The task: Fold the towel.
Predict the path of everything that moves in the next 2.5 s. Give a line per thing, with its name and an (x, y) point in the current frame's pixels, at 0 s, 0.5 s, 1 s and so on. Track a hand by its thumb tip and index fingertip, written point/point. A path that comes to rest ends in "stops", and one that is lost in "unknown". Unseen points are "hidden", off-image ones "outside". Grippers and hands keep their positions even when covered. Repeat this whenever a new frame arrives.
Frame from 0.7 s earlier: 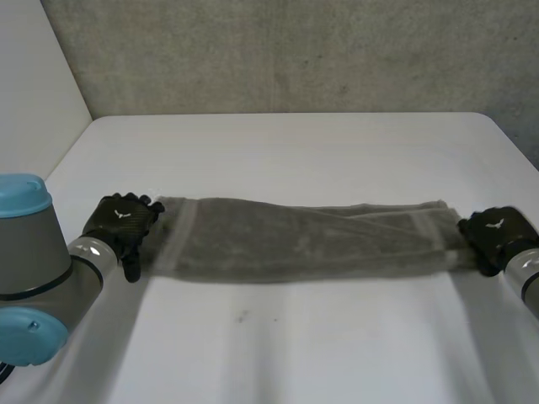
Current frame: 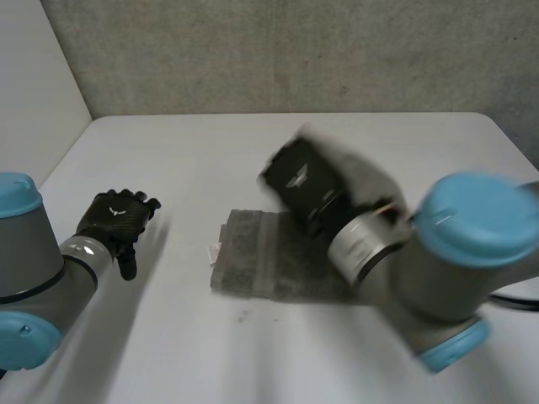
gray towel: (318, 238) (307, 254) (311, 255) (303, 256) (286, 258) (273, 260)
left robot hand: (129, 278)/(157, 205) (166, 230)/(193, 151) (219, 278)/(238, 202) (244, 288)/(259, 210) (251, 271)/(265, 189) (256, 258)/(269, 173)
right robot hand: (303, 217)/(264, 178) (308, 235)/(268, 161) (381, 268)/(355, 211) (384, 276)/(364, 219) (342, 268)/(320, 201) (307, 262)/(286, 186)

